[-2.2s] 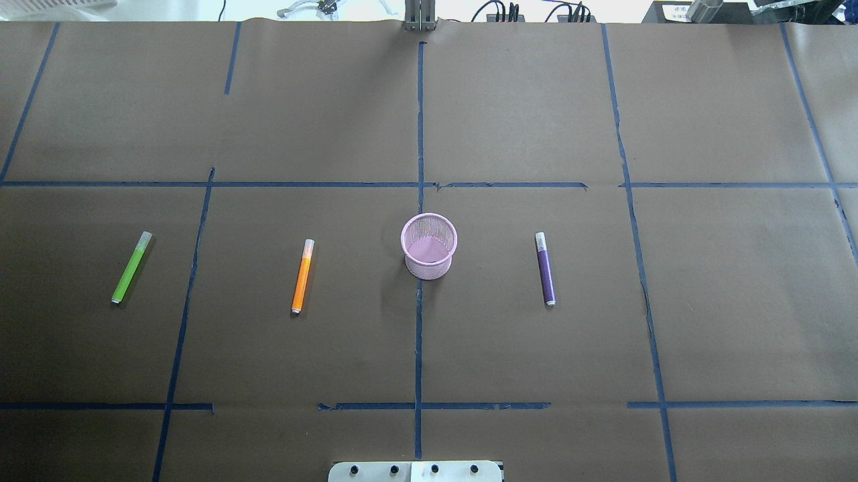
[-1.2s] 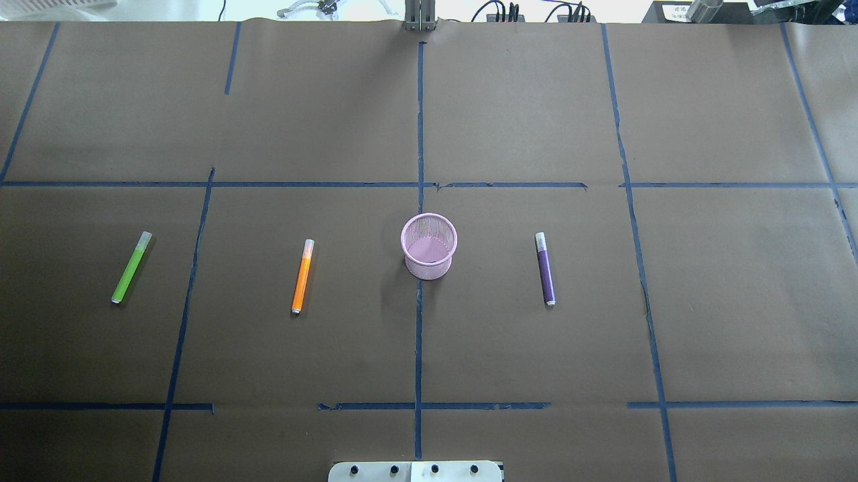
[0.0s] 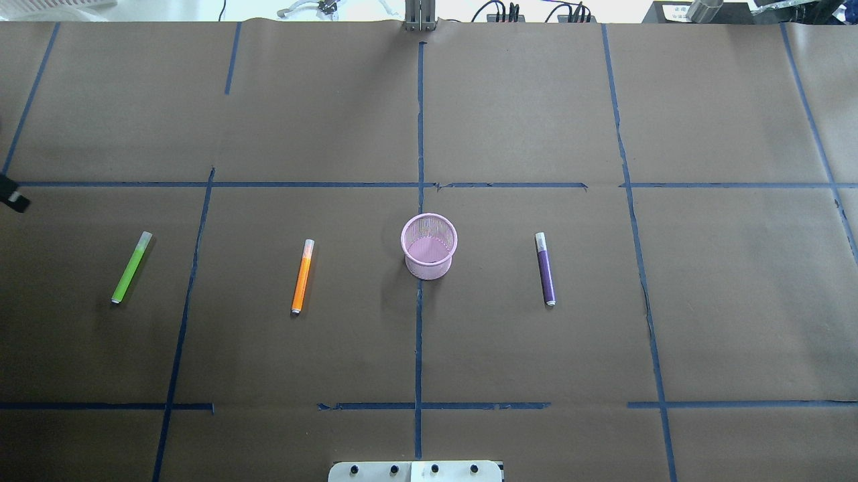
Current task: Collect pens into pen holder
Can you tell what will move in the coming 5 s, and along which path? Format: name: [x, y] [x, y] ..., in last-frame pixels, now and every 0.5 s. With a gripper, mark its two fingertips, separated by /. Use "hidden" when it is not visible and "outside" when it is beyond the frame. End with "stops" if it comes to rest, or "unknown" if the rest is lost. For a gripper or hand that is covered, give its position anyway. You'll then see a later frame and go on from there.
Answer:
green pen: [131, 268] [131, 268] [131, 268] [131, 268] [131, 268] [131, 268] [131, 268] [130, 267] [131, 265] [175, 221] [230, 165]
robot's left gripper: [5, 203]/[47, 215] [69, 228]/[108, 246] [94, 238]/[129, 254] [110, 254]/[143, 267] [114, 256]/[148, 270] [114, 257]/[145, 270] [118, 260]/[143, 271] [122, 263]/[139, 270] [127, 266]/[134, 269] [158, 233]/[165, 237] [226, 165]/[234, 169]

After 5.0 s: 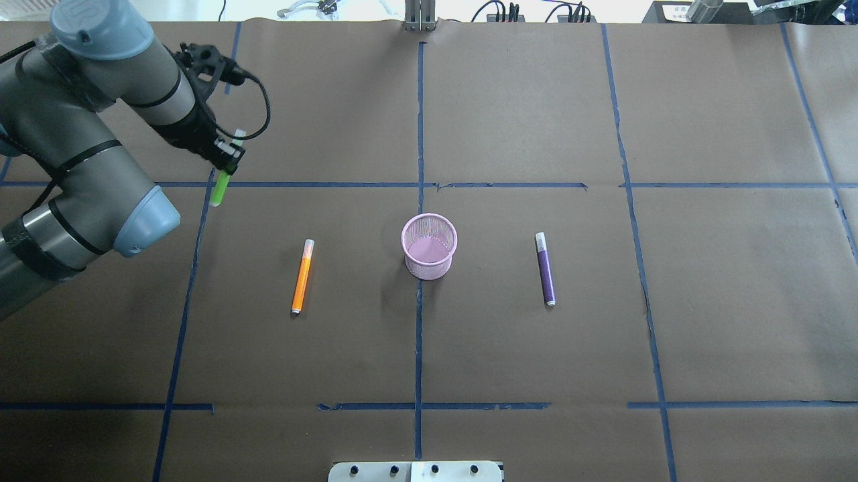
green pen: [228, 167] [268, 120] [324, 134] [380, 149] [414, 180] [427, 217] [425, 224] [430, 236] [434, 246] stops
robot's left gripper: [222, 169]/[230, 172] [267, 120]/[275, 123] [312, 102]/[321, 105] [376, 128]/[385, 132] [418, 189]/[428, 193] [421, 208]/[431, 212] [416, 210]/[435, 219] [391, 182]/[442, 205] [351, 140]/[403, 161] [336, 137]/[388, 157] [335, 137]/[387, 157]

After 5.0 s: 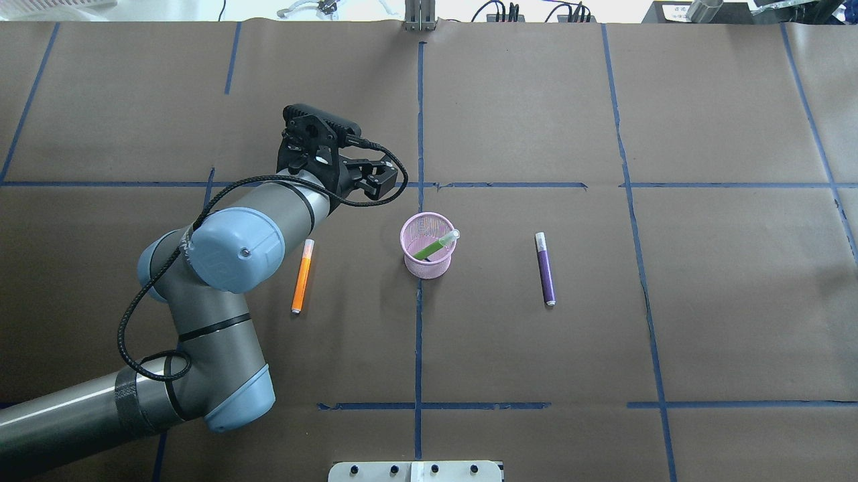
yellow pen: hidden hidden hidden hidden hidden hidden hidden [664, 150] [605, 162] [533, 177] [462, 192]
robot's left gripper: [335, 137]/[387, 157] [334, 138]/[385, 158] [330, 141]/[381, 160] [330, 141]/[381, 161] [331, 142]/[382, 161] [332, 141]/[383, 161] [329, 140]/[380, 160] [302, 137]/[349, 157] [282, 146]/[328, 165] [278, 168]/[324, 186] [278, 177]/[324, 194]
robot's right gripper: outside outside outside outside outside outside [783, 166]/[791, 164] [677, 146]/[685, 144] [563, 159]/[572, 159] [489, 179]/[499, 179] [452, 191]/[462, 191]

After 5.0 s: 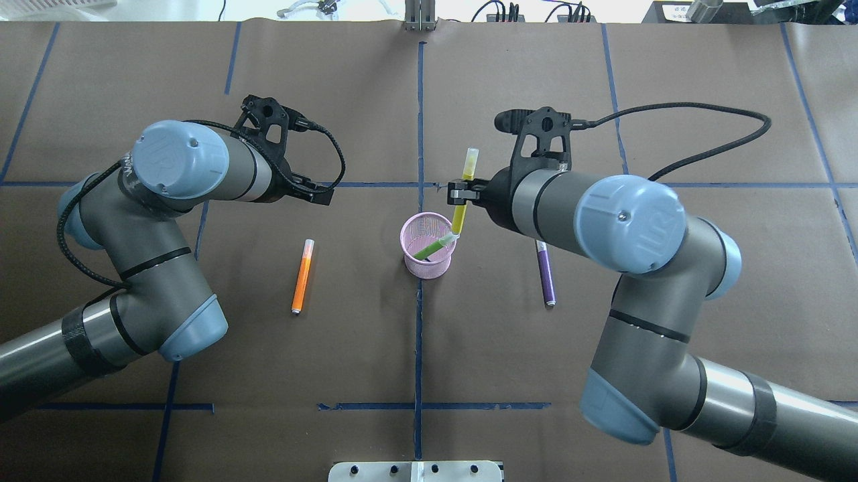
yellow pen: [464, 191] [436, 206] [424, 211] [432, 239] stops
orange pen: [303, 277] [303, 277] [303, 277] [303, 277] [303, 277] [303, 277] [303, 277] [303, 277] [303, 277] [301, 277] [309, 261]
robot's left gripper: [278, 176]/[324, 194] [279, 192]/[325, 209] [280, 201]/[325, 217] [278, 230]/[323, 245] [283, 241]/[329, 254] [286, 242]/[330, 254] [285, 248]/[321, 256] [292, 252]/[313, 258] [293, 254]/[313, 259] [299, 258]/[310, 261] [309, 250]/[317, 252]
robot's right gripper: [453, 189]/[463, 190] [431, 201]/[441, 201] [418, 201]/[433, 201] [403, 204]/[456, 207] [477, 194]/[532, 202] [539, 189]/[593, 202] [544, 189]/[598, 202] [544, 188]/[598, 201] [544, 187]/[598, 201] [544, 186]/[598, 200] [548, 179]/[602, 194]

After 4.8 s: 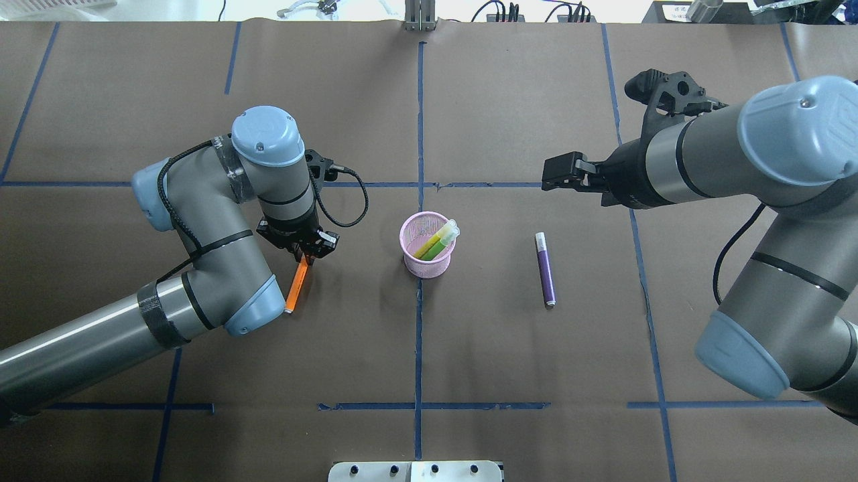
orange pen: [299, 276] [324, 238] [368, 189] [402, 174] [417, 193] [424, 219] [428, 232] stops
robot's left gripper: [303, 257]/[311, 260] [325, 220]/[334, 223] [365, 154]/[374, 156] [406, 157]/[416, 158] [414, 176]/[424, 178] [409, 191]/[422, 194] [402, 185]/[430, 190] [351, 169]/[377, 175] [266, 155]/[295, 162] [251, 153]/[281, 161] [251, 151]/[281, 159]
robot's right gripper: [546, 183]/[600, 198] [553, 173]/[606, 189] [557, 174]/[612, 191] [557, 175]/[612, 192] [557, 176]/[612, 193] [558, 177]/[612, 194] [556, 193]/[609, 208] [539, 227]/[591, 241] [529, 239]/[579, 247] [522, 245]/[568, 250] [531, 261]/[553, 263]

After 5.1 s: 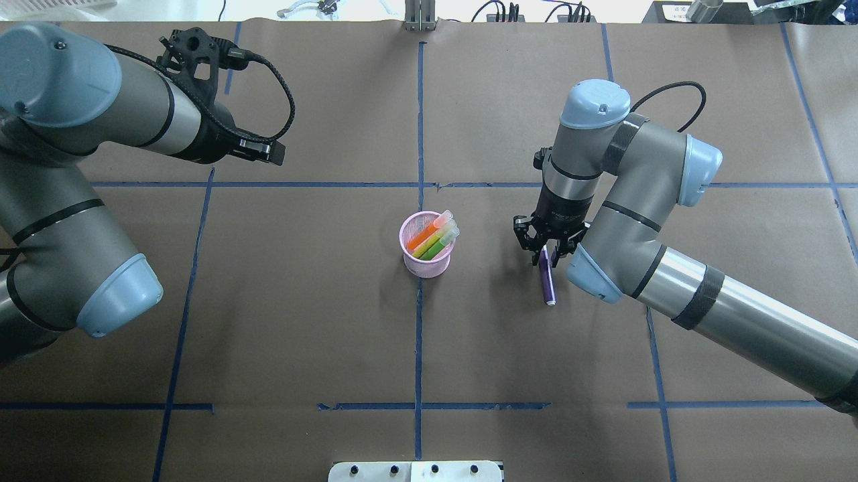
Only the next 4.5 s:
purple pen: [546, 269] [546, 269] [544, 268] [527, 257] [485, 234] [460, 216] [440, 212] hidden hidden [417, 232]
robot's left gripper: [250, 150]/[280, 158] [249, 148]/[279, 156] [249, 147]/[279, 155] [248, 147]/[279, 155] [248, 147]/[280, 156] [247, 147]/[279, 155] [246, 146]/[279, 155] [245, 146]/[279, 155] [238, 150]/[271, 159] [196, 146]/[228, 159]
robot's right gripper: [533, 262]/[551, 264] [533, 266]/[552, 267] [538, 268]/[546, 269] [522, 256]/[531, 256] [479, 225]/[489, 226] [452, 210]/[463, 211] [433, 198]/[443, 198] [417, 213]/[441, 211] [408, 210]/[463, 203] [494, 174]/[551, 170]

